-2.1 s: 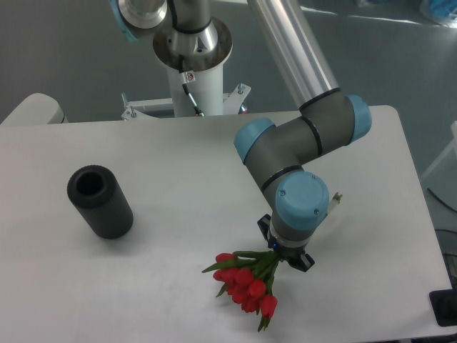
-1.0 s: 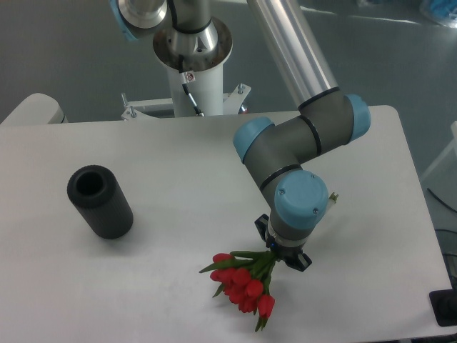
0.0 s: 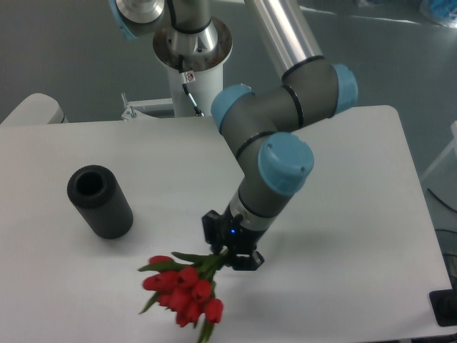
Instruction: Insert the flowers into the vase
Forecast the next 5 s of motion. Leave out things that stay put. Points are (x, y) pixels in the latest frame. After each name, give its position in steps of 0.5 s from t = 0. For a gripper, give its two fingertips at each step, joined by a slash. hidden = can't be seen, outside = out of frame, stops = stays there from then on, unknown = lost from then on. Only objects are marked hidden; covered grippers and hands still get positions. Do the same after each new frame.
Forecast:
red tulip bouquet: (196, 281) (146, 276) (94, 238) (65, 171) (50, 138) (42, 129) (37, 130) (40, 143) (48, 155) (56, 156) (60, 155)
gripper: (216, 263)/(215, 262) (167, 261)/(167, 261) (119, 236)/(119, 236) (80, 190)/(80, 190) (62, 164)/(62, 164) (50, 152)/(50, 152) (48, 157)/(47, 156) (53, 167)/(53, 167) (60, 177)/(59, 176) (68, 178)/(67, 176) (70, 177)/(69, 173)

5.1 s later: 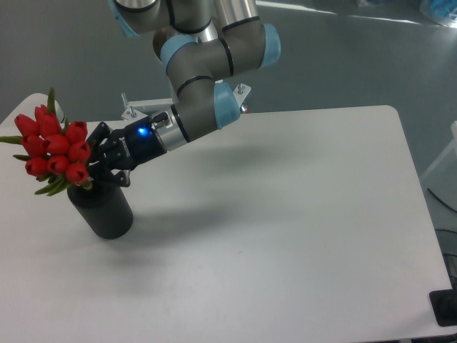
red tulip bouquet: (60, 155) (65, 154) (67, 160) (69, 167) (73, 172) (77, 177) stops
gripper: (71, 177)/(69, 173) (77, 181)/(73, 170) (87, 194)/(77, 164) (100, 198)/(88, 166) (123, 201)/(108, 169) (158, 204)/(138, 174) (188, 213)/(162, 179) (253, 234)/(224, 203) (306, 239)/(276, 211) (317, 249)/(290, 218) (309, 254)/(286, 221)

